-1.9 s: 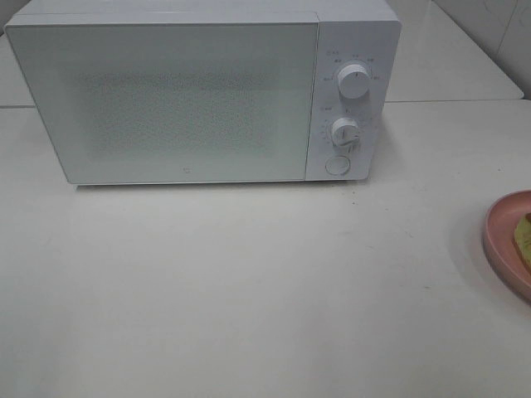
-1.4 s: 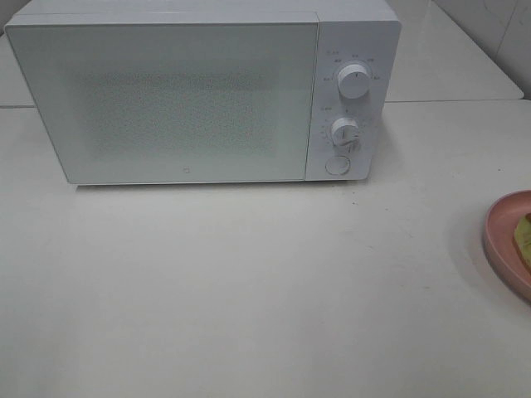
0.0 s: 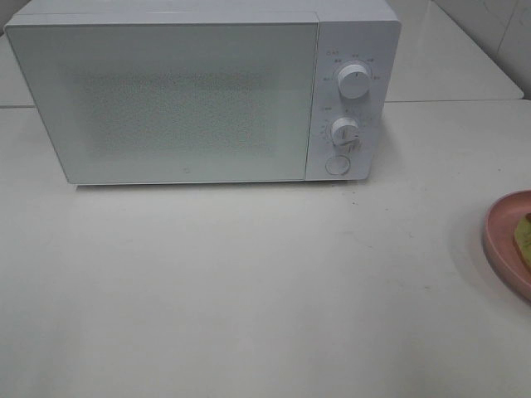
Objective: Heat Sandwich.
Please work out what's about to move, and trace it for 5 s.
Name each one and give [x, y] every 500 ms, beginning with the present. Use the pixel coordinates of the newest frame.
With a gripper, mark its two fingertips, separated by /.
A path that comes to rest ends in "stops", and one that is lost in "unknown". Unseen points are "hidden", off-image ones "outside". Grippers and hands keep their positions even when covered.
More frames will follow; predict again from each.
black gripper: outside outside outside [496, 84]/[529, 73] [471, 108]/[517, 107] [415, 137]/[468, 140] [380, 165]/[450, 167] [366, 176]/[444, 178] [384, 160]/[436, 189] [401, 154]/[418, 198] [398, 177]/[401, 187]

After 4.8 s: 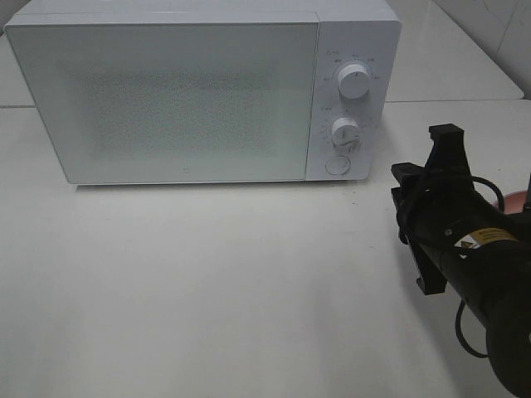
white microwave door: [173, 103] [173, 103] [173, 103] [173, 103] [173, 103] [173, 103] [173, 103] [168, 114] [159, 134] [141, 158] [99, 187]
black gripper: [400, 168]/[405, 197] [397, 181]/[399, 190] [383, 200]/[385, 208] [367, 199]/[369, 207] [354, 179]/[355, 186] [346, 169]/[346, 176] [339, 165]/[340, 171] [336, 163]/[337, 169] stops

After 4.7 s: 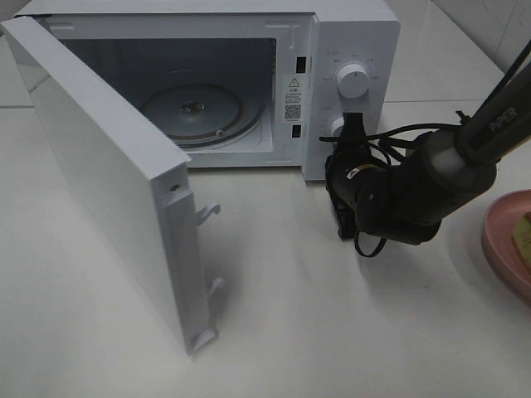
white microwave door: [116, 176] [87, 195] stops
black gripper: [335, 163]/[336, 169] [336, 162]/[337, 167] [337, 163]/[337, 169] [339, 169]/[341, 175] [338, 195]/[341, 201] [359, 236]/[374, 238] [401, 262]/[426, 257] [446, 258]/[472, 248] [486, 255]/[512, 240] [485, 262]/[513, 243] [468, 274]/[501, 247]

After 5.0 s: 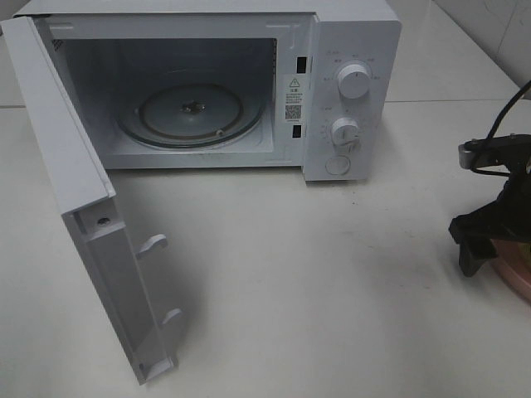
pink plate: [524, 245] [526, 246] [528, 247] [529, 247] [529, 247] hidden hidden hidden [521, 257] [500, 261] [468, 251]
sandwich: [528, 239] hidden hidden hidden hidden hidden hidden hidden hidden [498, 247] [473, 234]
black gripper: [468, 274]/[501, 247] [485, 274]/[508, 253] [501, 275]/[514, 259] [510, 280]/[521, 264] [519, 285]/[528, 269] [529, 278]/[529, 265] [522, 282]/[529, 269] [515, 293]/[520, 279] [508, 303]/[511, 289] [489, 323]/[491, 307] [470, 316]/[471, 300]

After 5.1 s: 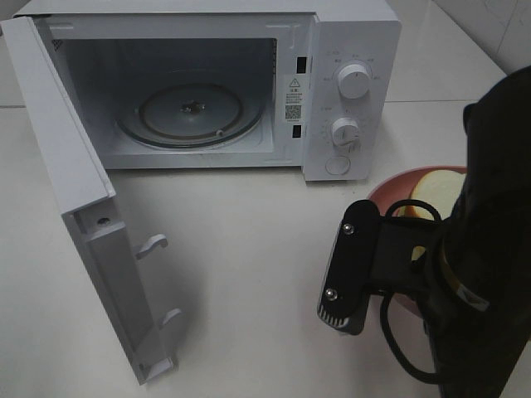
pink plate: [460, 249] [408, 225] [360, 211] [314, 203] [299, 211] [283, 211] [257, 195] [224, 172] [200, 153] [187, 142] [181, 132]
sandwich: [466, 231] [414, 209] [364, 196] [316, 187] [301, 194] [285, 194] [259, 178] [228, 156] [204, 140] [192, 130] [186, 121]
black gripper: [466, 313]/[467, 297] [426, 288]/[427, 271] [392, 268]/[394, 252] [363, 253]/[366, 237] [362, 248]/[365, 233] [352, 243]/[357, 228] [321, 226]/[324, 211] [280, 201]/[283, 187] [248, 179]/[251, 166] [228, 169]/[231, 157] [213, 160]/[215, 148]

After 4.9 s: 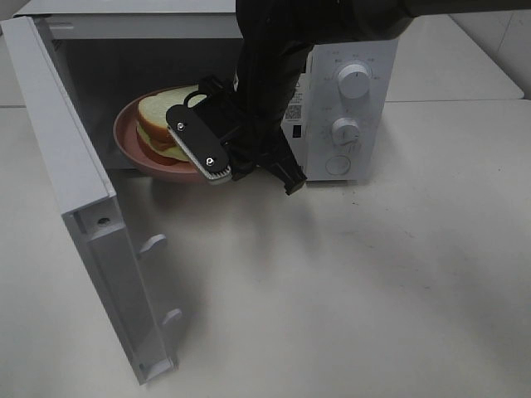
pink plate: [180, 133] [182, 124] [186, 116] [192, 112] [196, 111] stops
sandwich: [186, 123] [187, 114] [189, 106] [195, 102] [198, 100] stops
black gripper: [214, 162]/[217, 150] [209, 152]/[211, 141] [206, 144]/[207, 133] [210, 140]/[212, 129] [212, 140]/[213, 124] [212, 143]/[213, 118] [216, 148]/[216, 117] [224, 155]/[222, 118] [231, 162]/[228, 120] [253, 178]/[251, 128] [284, 202]/[284, 141]

